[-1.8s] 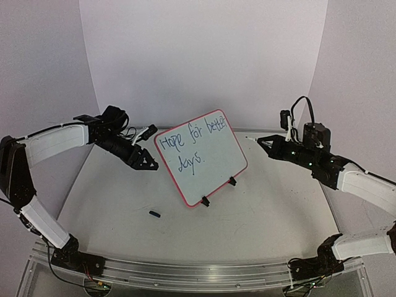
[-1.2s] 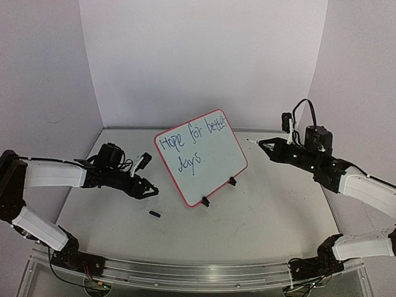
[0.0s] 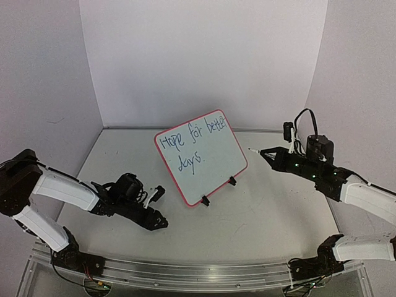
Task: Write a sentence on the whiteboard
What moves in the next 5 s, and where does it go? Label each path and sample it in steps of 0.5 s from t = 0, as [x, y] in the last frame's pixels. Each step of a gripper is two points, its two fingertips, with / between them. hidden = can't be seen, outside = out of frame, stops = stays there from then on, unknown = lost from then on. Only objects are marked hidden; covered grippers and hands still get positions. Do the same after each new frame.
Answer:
white marker pen: [262, 153] [263, 155] [263, 156] [256, 162] [247, 168] [238, 174] [227, 191] [221, 199] [217, 202] [215, 204] [212, 205]
dark blue marker cap: hidden hidden hidden hidden hidden [172, 223] [187, 218] [191, 218] stops
left gripper: [166, 227]/[168, 222] [164, 226]/[166, 220] [162, 224]/[165, 219] [164, 225]/[167, 219] [168, 226]/[170, 221] [172, 226]/[173, 222] [187, 221]/[189, 216] [190, 221]/[192, 216] stops
right gripper: [259, 153]/[260, 150] [260, 155]/[261, 152] [260, 157]/[262, 154] [254, 163]/[255, 159] [246, 170]/[246, 166] [238, 176]/[237, 172] [229, 192]/[226, 188] [222, 199]/[219, 196] [218, 203]/[216, 199] [216, 205]/[213, 201] [213, 206]/[210, 202]

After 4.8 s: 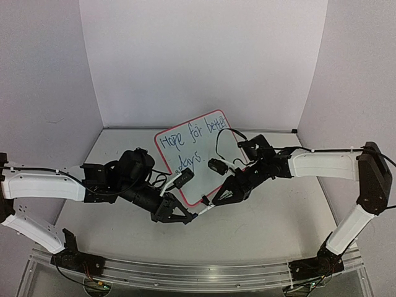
white marker pen: [213, 205] [210, 205] [209, 207] [209, 207] [208, 207] [208, 204] [210, 199] [209, 198] [208, 198] [206, 200] [203, 204]
dark blue marker cap: [192, 218] [192, 217] [194, 217] [194, 217] [193, 217] [192, 214] [195, 208] [195, 208] [193, 208] [191, 210] [188, 214]
left gripper: [191, 221]/[193, 216] [192, 220]/[194, 215] [195, 219]/[196, 214] [194, 220]/[196, 215] [193, 219]/[195, 215] [189, 220]/[192, 215] [190, 220]/[192, 213] [196, 216]/[198, 209] [195, 215]/[198, 209] [192, 216]/[195, 211] [189, 220]/[192, 215]
right gripper: [215, 205]/[212, 202] [210, 207]/[208, 204] [208, 209]/[205, 205] [207, 209]/[205, 205] [207, 209]/[204, 206] [206, 207]/[204, 203] [209, 201]/[207, 197] [208, 201]/[206, 197] [207, 201]/[204, 198] [204, 204]/[202, 200] [201, 207]/[198, 203]

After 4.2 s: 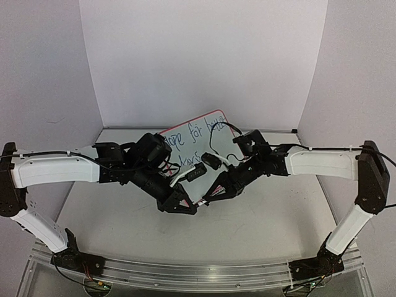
white marker pen: [208, 199] [205, 202] [201, 205] [198, 208] [183, 204] [168, 200] [149, 189] [142, 178] [148, 176] stops
dark blue marker cap: [192, 208] [189, 212] [186, 215] [183, 218] [170, 216] [157, 213] [142, 201] [138, 188] [142, 185] stops
left gripper: [194, 214]/[197, 209] [191, 218]/[194, 213] [187, 222]/[190, 217] [184, 226]/[187, 220] [171, 222]/[174, 217] [159, 219]/[161, 214] [144, 207]/[145, 203] [136, 191]/[139, 187] [138, 181]/[141, 175] [93, 171]/[90, 157] [98, 178]/[97, 164]
right gripper: [206, 202]/[204, 198] [203, 205]/[200, 201] [200, 209]/[197, 205] [198, 211]/[195, 207] [224, 193]/[216, 187] [249, 174]/[236, 168] [272, 165]/[263, 154] [285, 168]/[284, 154] [289, 171]/[290, 155] [297, 173]/[300, 158] [295, 176]/[298, 161]

